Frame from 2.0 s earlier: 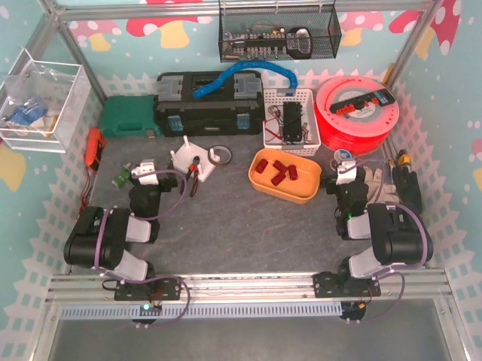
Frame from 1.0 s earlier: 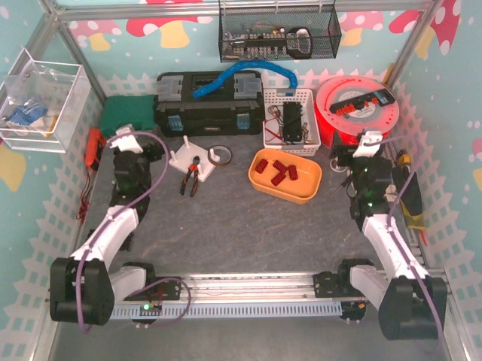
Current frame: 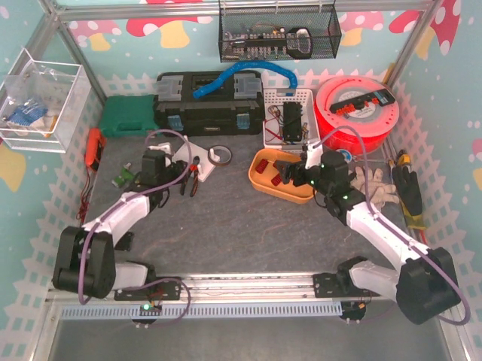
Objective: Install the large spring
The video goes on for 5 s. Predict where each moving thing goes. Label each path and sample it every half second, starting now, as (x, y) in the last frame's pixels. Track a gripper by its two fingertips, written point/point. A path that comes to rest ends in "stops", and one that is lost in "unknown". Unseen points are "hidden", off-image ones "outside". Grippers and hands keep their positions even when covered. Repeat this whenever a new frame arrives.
red and black pliers: (191, 177) (191, 177) (191, 177) (192, 170) (167, 159) (156, 161) (153, 165) stops
robot's left gripper: (173, 167)/(187, 164) (180, 176)/(192, 178) (181, 180)/(191, 182) (184, 179)/(188, 179) (166, 163)/(170, 163) (152, 173)/(156, 171) (150, 171)/(153, 169) (145, 174)/(153, 168) (147, 167)/(157, 159) (204, 155)/(214, 156) (227, 153)/(237, 159)
robot's right gripper: (277, 162)/(300, 155) (281, 166)/(307, 160) (282, 163)/(308, 157) (281, 164)/(307, 158) (264, 173)/(288, 160) (265, 173)/(290, 160) (267, 171)/(292, 159) (267, 171)/(293, 159) (264, 174)/(289, 161) (263, 175)/(287, 162) (272, 168)/(300, 159)

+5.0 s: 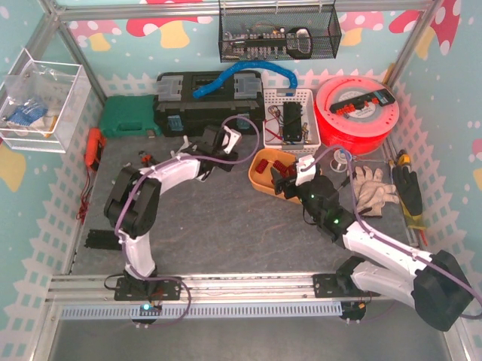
robot's left gripper: (227, 153)/(237, 158) (225, 154)/(233, 158) (225, 155)/(232, 159) (225, 154)/(233, 158) (225, 155)/(233, 159) (226, 158)/(232, 161) (229, 158)/(232, 160) (229, 140)/(232, 141) (187, 150)/(190, 150) (142, 188)/(144, 185) (141, 197)/(147, 189)
robot's right gripper: (272, 169)/(300, 159) (269, 170)/(296, 160) (269, 171)/(296, 160) (269, 171)/(296, 160) (269, 170)/(296, 160) (269, 171)/(296, 160) (269, 170)/(296, 160) (269, 170)/(296, 159) (254, 181)/(277, 163) (251, 183)/(273, 164) (257, 178)/(282, 162)

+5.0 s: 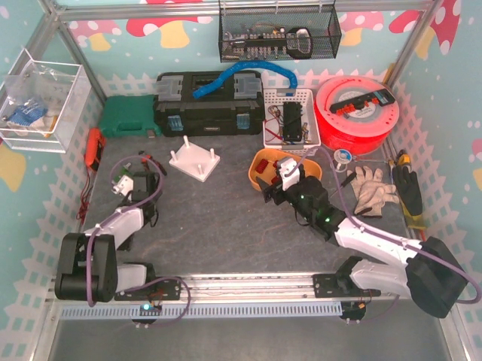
red spring: hidden hidden hidden hidden hidden hidden hidden hidden (254, 182) (247, 185) (243, 187)
robot's left gripper: (141, 198)/(147, 189) (151, 184)/(172, 168) (211, 164)/(235, 169) (217, 172)/(238, 183) (213, 169)/(236, 179) (207, 168)/(231, 176) (196, 166)/(221, 169) (212, 171)/(228, 177) (232, 179)/(240, 186) (239, 185)/(245, 192) (241, 187)/(246, 192)
robot's right gripper: (257, 178)/(282, 162) (266, 167)/(292, 157) (283, 166)/(300, 162) (290, 173)/(301, 170) (288, 175)/(299, 172) (288, 176)/(298, 173) (292, 174)/(299, 172) (279, 166)/(287, 163) (255, 188)/(261, 181) (245, 190)/(250, 182) (241, 194)/(246, 186)

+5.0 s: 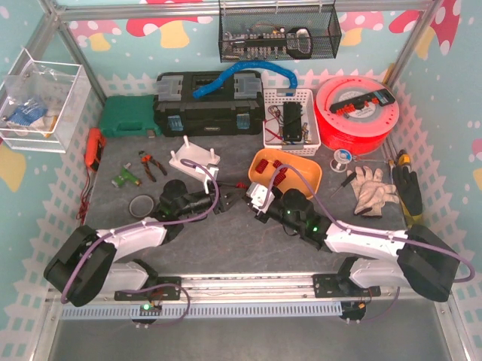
red spring: (243, 187) (243, 187) (236, 182) (218, 163) hidden hidden hidden hidden hidden hidden hidden
robot's left gripper: (241, 187)/(245, 191) (241, 186)/(243, 189) (235, 182)/(238, 184) (205, 150)/(212, 150) (176, 140)/(184, 138) (176, 135)/(183, 134) (180, 132)/(187, 131) (180, 138)/(187, 137) (177, 138)/(190, 136) (177, 135)/(193, 131) (202, 166)/(224, 166)
robot's right gripper: (241, 195)/(246, 186) (240, 195)/(247, 184) (239, 196)/(259, 172) (259, 190)/(285, 173) (264, 189)/(290, 173) (263, 189)/(289, 174) (263, 190)/(289, 174) (261, 189)/(287, 173) (260, 188)/(286, 172) (274, 171)/(300, 162) (275, 166)/(289, 162)

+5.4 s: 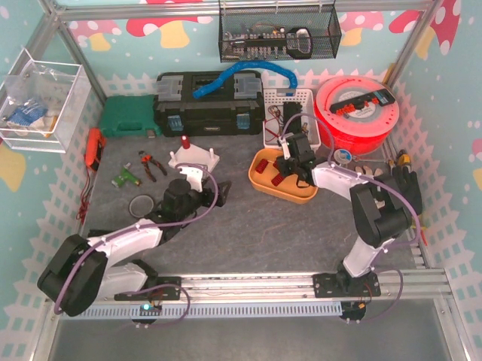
red spring: (280, 166) hidden hidden hidden hidden (256, 180) (249, 184) (244, 186) (243, 187) (241, 185) (217, 166)
robot's left gripper: (208, 178)/(230, 183) (204, 171)/(228, 176) (202, 169)/(225, 174) (198, 169)/(222, 174) (194, 172)/(218, 175) (212, 174)/(226, 178) (231, 181)/(241, 187) (240, 188)/(247, 192) (242, 188)/(246, 191) (242, 189)/(246, 191) (214, 167)/(221, 167)
robot's right gripper: (279, 163)/(290, 159) (276, 167)/(286, 162) (276, 170)/(286, 166) (275, 168)/(283, 164) (279, 162)/(286, 158) (257, 177)/(262, 170) (245, 189)/(248, 181) (240, 191)/(244, 182) (240, 192)/(243, 183) (239, 197)/(245, 179) (245, 192)/(263, 167)

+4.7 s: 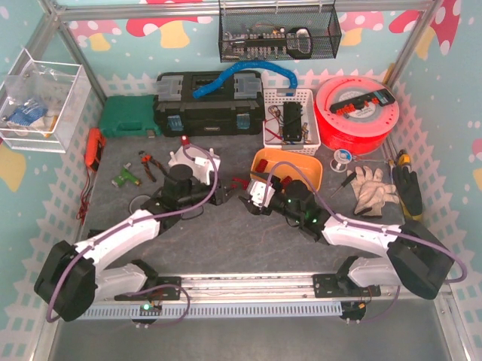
red spring: (240, 183) (200, 154) hidden hidden hidden hidden hidden (174, 157) hidden (174, 157) (174, 157)
robot's left gripper: (236, 184)/(241, 185) (195, 155)/(203, 154) (169, 149)/(177, 146) (165, 152)/(173, 149) (165, 153)/(173, 150) (167, 152)/(174, 150) (167, 155)/(180, 151) (160, 144)/(181, 136) (189, 169)/(211, 167) (193, 173)/(215, 173) (190, 172)/(212, 173)
robot's right gripper: (240, 197)/(251, 173) (251, 184)/(274, 163) (259, 180)/(284, 163) (264, 179)/(291, 163) (264, 179)/(291, 163) (264, 179)/(290, 164) (264, 180)/(291, 164) (269, 167)/(296, 158) (268, 165)/(284, 165) (261, 161)/(274, 162) (259, 165)/(271, 166)

